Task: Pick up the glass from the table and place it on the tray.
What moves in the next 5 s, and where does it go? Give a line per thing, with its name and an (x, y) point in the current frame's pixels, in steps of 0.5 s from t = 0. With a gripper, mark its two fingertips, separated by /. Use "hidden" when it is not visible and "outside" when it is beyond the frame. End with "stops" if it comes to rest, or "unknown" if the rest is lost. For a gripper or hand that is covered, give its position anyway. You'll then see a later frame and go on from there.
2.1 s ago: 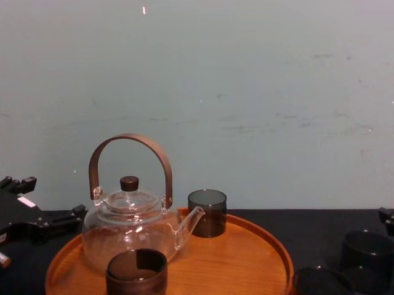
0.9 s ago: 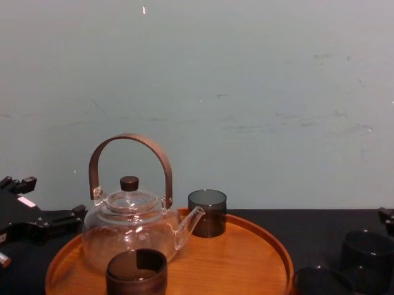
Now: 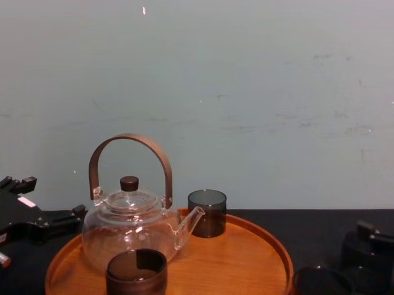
right gripper: (362, 230)/(393, 204) (332, 261)/(376, 230) (314, 283)/(358, 248) (326, 287)/(370, 255) (329, 294)/(374, 272) (326, 294)/(372, 285) (313, 294)/(360, 287) (297, 294)/(345, 289) (294, 294)/(338, 286) (292, 294)/(332, 282) (291, 294)/(329, 281)

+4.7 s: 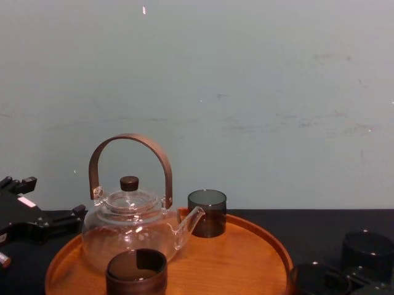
smoky glass cup: (319, 291) (320, 291) (321, 290) (321, 287) (316, 279) (304, 269) (277, 262) (248, 259) (234, 263) (227, 267) (225, 272)
right gripper: (291, 294)/(329, 281) (291, 294)/(329, 281) (292, 294)/(329, 280) (292, 294)/(328, 275) (287, 291)/(323, 266) (275, 281)/(311, 254) (248, 273)/(285, 245) (220, 271)/(256, 242) (207, 274)/(242, 245) (200, 279)/(236, 249) (198, 286)/(234, 256)

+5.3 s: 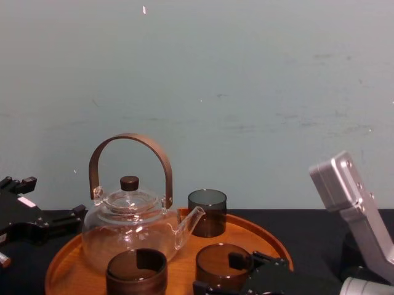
right gripper: (198, 290)/(233, 261) (198, 289)/(233, 259) (196, 291)/(235, 259) (210, 294)/(248, 268) (230, 294)/(270, 277) (255, 294)/(296, 284) (296, 294)/(338, 287) (348, 294)/(379, 273) (384, 288)/(393, 257) (382, 277)/(393, 247) (365, 269)/(393, 238)

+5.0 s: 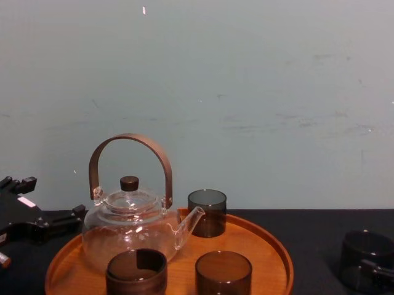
right gripper: (365, 269)/(393, 238) (356, 266)/(390, 239) (347, 263)/(386, 240) (344, 262)/(383, 243) (345, 261)/(380, 245) stops

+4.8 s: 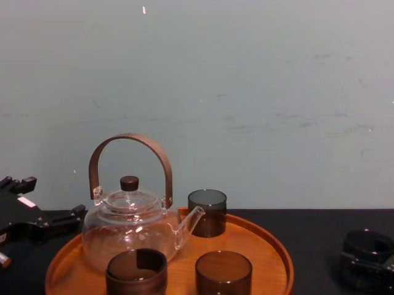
smoky glass cup: (368, 261) (368, 261) (360, 258) (331, 243) (301, 228) (272, 213) (257, 220) (247, 227) (245, 234) (244, 241) (245, 243)
right gripper: (345, 261)/(379, 246) (344, 262)/(379, 246) (337, 264)/(372, 242) (309, 250)/(342, 225) (281, 236)/(313, 209) (252, 222)/(283, 193) (237, 230)/(267, 200) (228, 237)/(256, 208) (226, 243)/(254, 215) (224, 249)/(253, 221) (223, 251)/(255, 221)

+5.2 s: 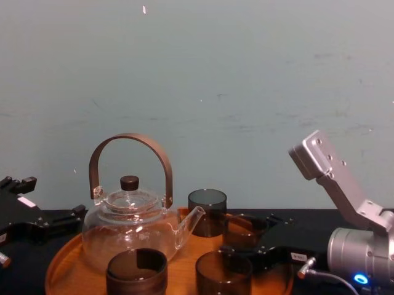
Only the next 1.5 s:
right gripper: (223, 251)/(255, 221) (233, 248)/(263, 216) (252, 250)/(286, 218) (310, 242)/(347, 211)

